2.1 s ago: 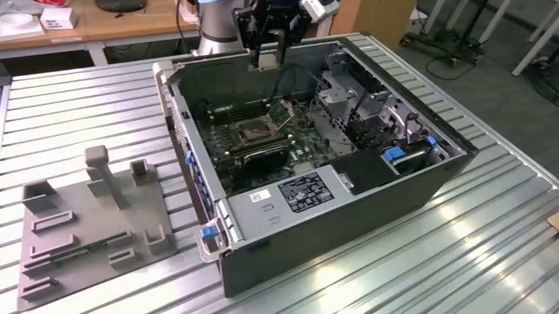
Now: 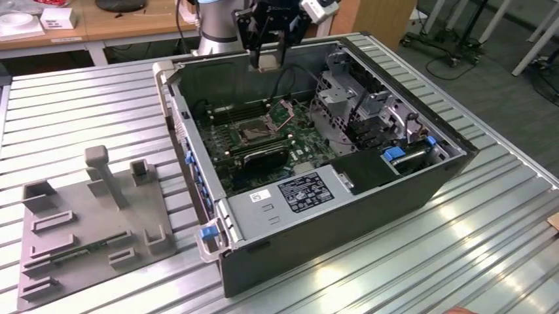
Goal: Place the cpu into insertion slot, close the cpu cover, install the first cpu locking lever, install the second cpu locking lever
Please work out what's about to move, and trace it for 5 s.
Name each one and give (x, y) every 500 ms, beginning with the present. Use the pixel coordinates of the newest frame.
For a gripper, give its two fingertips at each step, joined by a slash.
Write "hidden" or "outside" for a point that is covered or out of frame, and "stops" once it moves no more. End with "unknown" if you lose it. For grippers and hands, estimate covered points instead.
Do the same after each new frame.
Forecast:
square silver CPU: (268, 63) (268, 64) (268, 65) (268, 65) (268, 65) (268, 66) (267, 68) (267, 71) (267, 73) (267, 76) (266, 78)
gripper: (278, 68)/(257, 72) (278, 69)/(257, 73) (278, 69)/(257, 73) (278, 69)/(257, 73) (278, 69)/(257, 73) (278, 69)/(257, 73) (277, 73)/(256, 77) (277, 76)/(256, 80) (277, 76)/(256, 80) (277, 79)/(256, 83) (276, 82)/(256, 86)

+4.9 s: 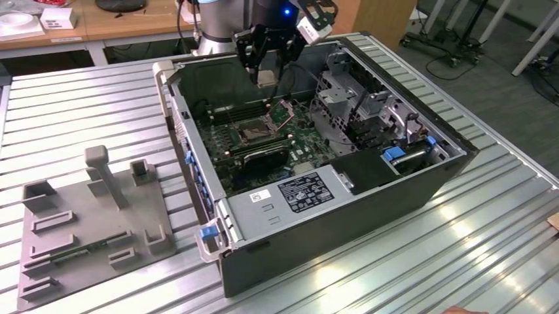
square silver CPU: (266, 78) (266, 78) (266, 81) (266, 83) (266, 85) (265, 87) (265, 89) (265, 91) (265, 93) stops
gripper: (276, 82)/(256, 86) (276, 82)/(256, 86) (276, 84)/(256, 88) (276, 87)/(256, 91) (276, 88)/(256, 92) (275, 88)/(255, 92) (275, 91)/(255, 95) (274, 95)/(255, 99) (274, 97)/(255, 101) stops

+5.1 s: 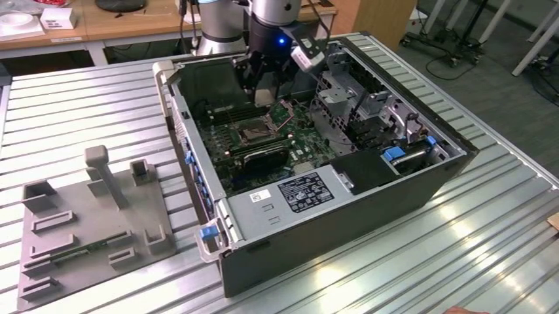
gripper: (273, 100)/(254, 104) (271, 103)/(252, 107) (269, 105)/(250, 110) (269, 107)/(250, 112) (269, 107)/(250, 112) (269, 107)/(250, 112) (270, 108)/(250, 111) (270, 109)/(250, 111) stops

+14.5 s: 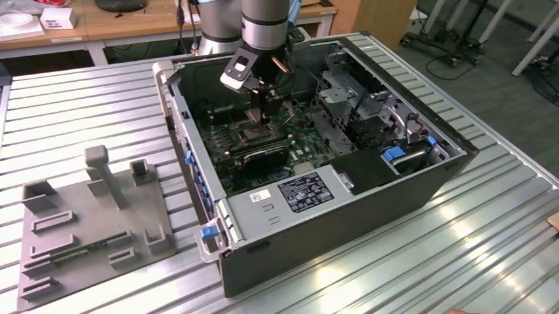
square silver CPU: (257, 116) (257, 119) (257, 121) (256, 122) (256, 123) (255, 125) stops
gripper: (267, 127)/(258, 113) (266, 129)/(258, 116) (266, 132)/(257, 119) (265, 132)/(257, 119) (264, 134)/(256, 120) (264, 135)/(255, 122) stops

